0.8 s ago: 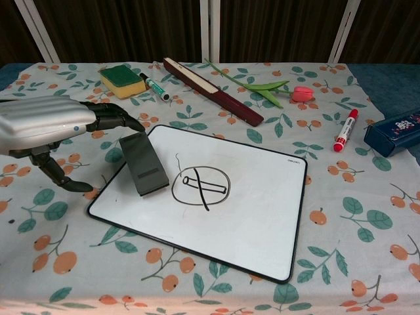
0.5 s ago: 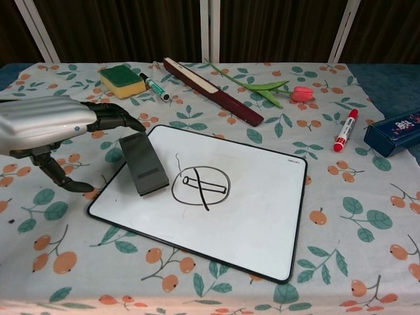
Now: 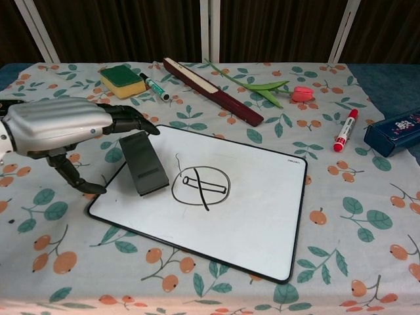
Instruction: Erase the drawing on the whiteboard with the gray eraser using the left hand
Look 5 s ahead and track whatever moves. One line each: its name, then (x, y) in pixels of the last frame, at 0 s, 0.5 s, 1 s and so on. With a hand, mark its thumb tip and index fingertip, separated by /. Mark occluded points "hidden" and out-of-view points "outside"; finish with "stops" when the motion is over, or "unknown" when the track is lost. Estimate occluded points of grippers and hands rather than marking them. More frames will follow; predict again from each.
gray eraser: (144, 163) (144, 163) (142, 166) (141, 168) (142, 165) (145, 159) (157, 156) (164, 185) (175, 201) (196, 198) (226, 195)
left robot hand: (106, 191)/(159, 133) (112, 192)/(164, 145) (121, 189)/(160, 157) (126, 189)/(159, 163) (129, 184)/(159, 159) (134, 176)/(161, 150) (146, 172)/(175, 147) (151, 200)/(184, 178) (161, 215)/(196, 197) (182, 211)/(216, 193) (213, 207)/(245, 192)

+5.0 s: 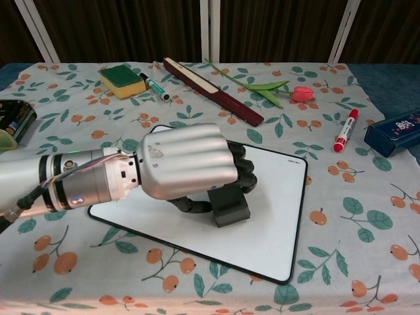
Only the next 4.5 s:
gray eraser: (226, 195) (216, 178) (192, 162) (165, 159) (172, 181) (171, 198) (111, 136) (81, 133) (84, 133) (81, 136)
left robot hand: (213, 207)/(245, 192) (204, 187)/(235, 174) (180, 169)/(211, 160) (153, 166)/(184, 157) (157, 188)/(192, 180) (156, 206)/(193, 198) (99, 148)/(129, 134) (71, 145)/(104, 127) (56, 129)/(109, 102) (3, 69)/(51, 44)

